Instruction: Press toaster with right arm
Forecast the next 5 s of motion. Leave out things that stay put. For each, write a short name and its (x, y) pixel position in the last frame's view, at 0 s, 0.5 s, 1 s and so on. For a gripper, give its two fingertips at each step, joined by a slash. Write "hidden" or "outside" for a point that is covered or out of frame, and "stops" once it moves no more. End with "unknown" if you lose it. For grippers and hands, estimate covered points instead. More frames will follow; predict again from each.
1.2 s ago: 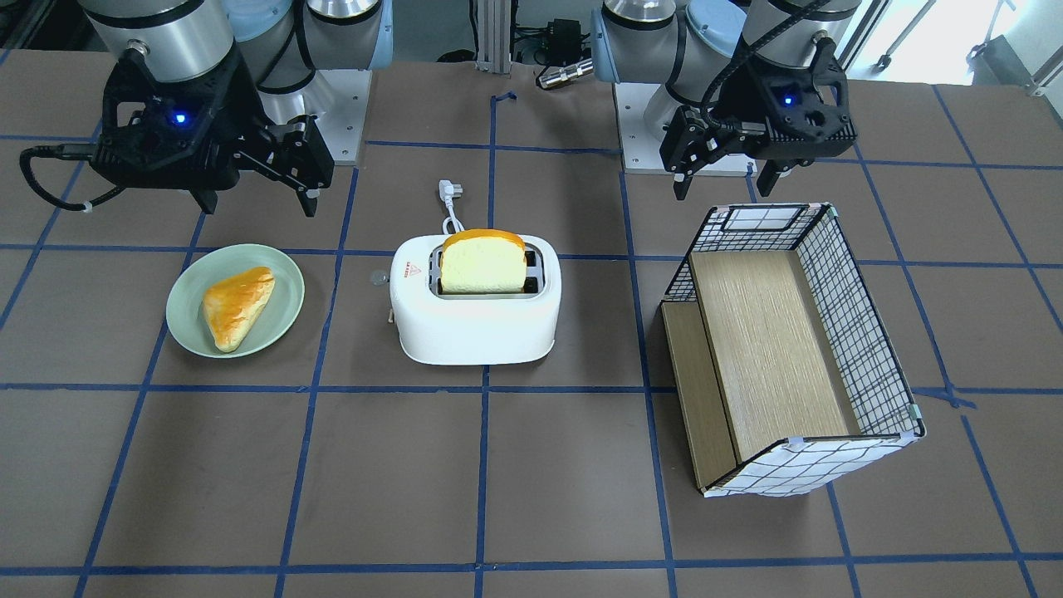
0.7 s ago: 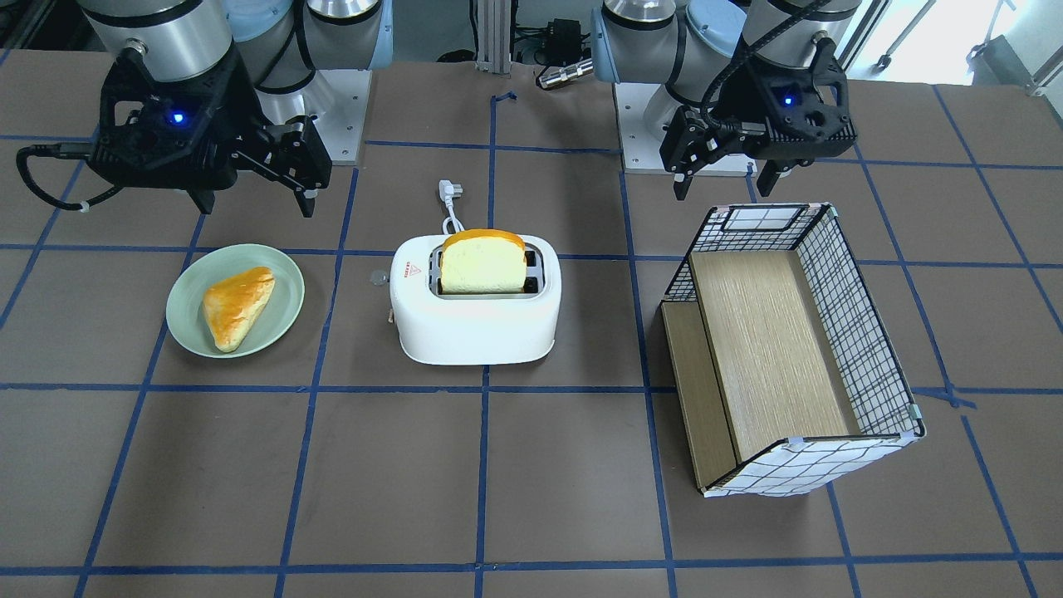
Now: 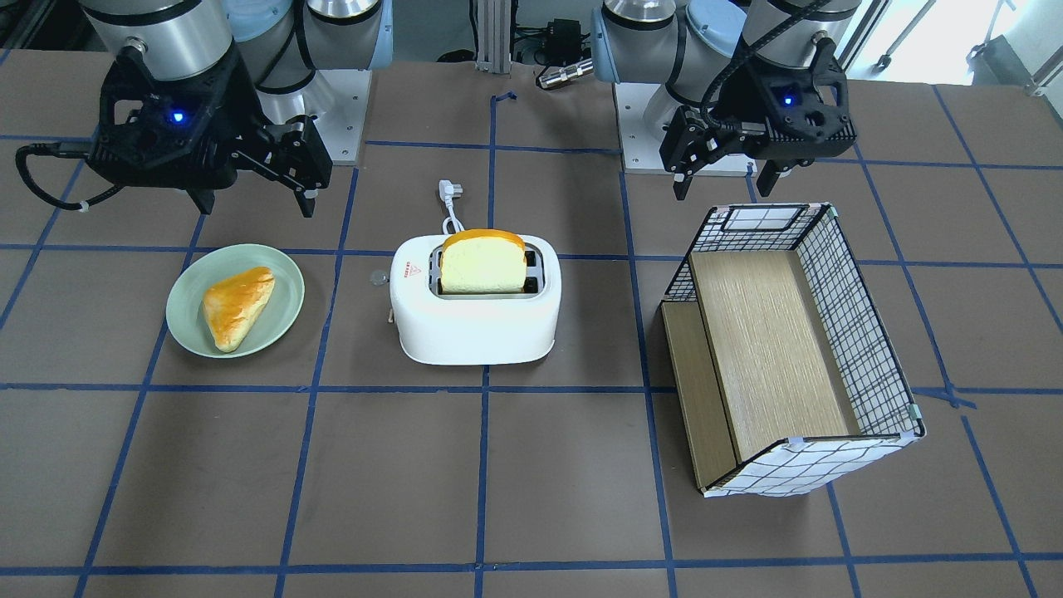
robot's right gripper: (307, 215)/(216, 210) (307, 213)/(221, 209) (314, 217)/(301, 216) (333, 247)/(333, 247) (357, 287)/(357, 287) (368, 287)/(368, 287) (371, 283)/(371, 283) (372, 282)/(372, 282) (373, 285)/(373, 285) stops

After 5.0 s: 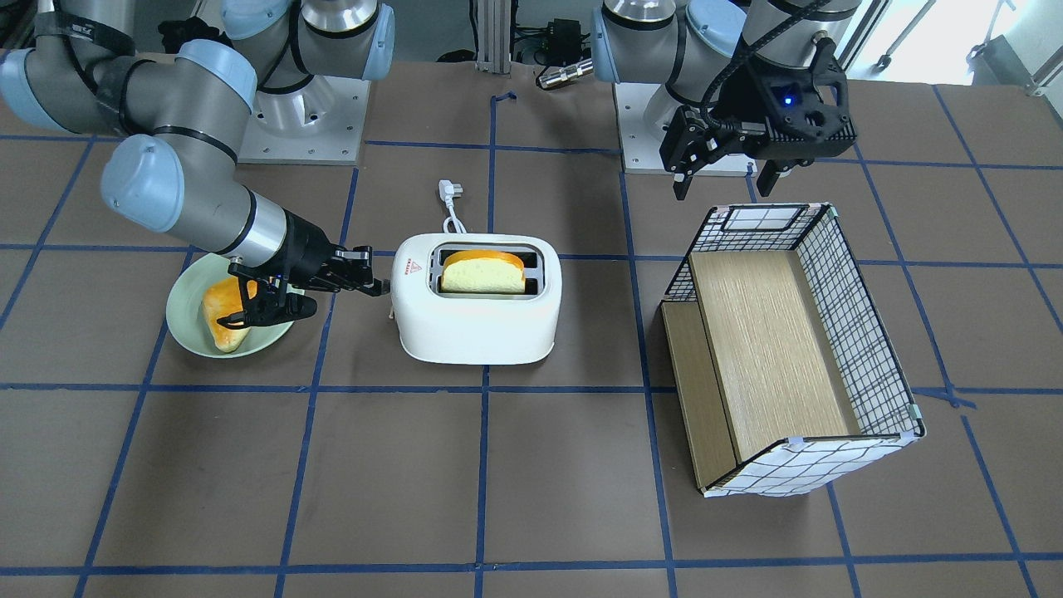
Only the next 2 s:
robot's right gripper: (376, 289)/(376, 289) (359, 281)/(359, 281) (306, 223)/(306, 223) (246, 187)/(245, 187) (247, 235)/(202, 227)

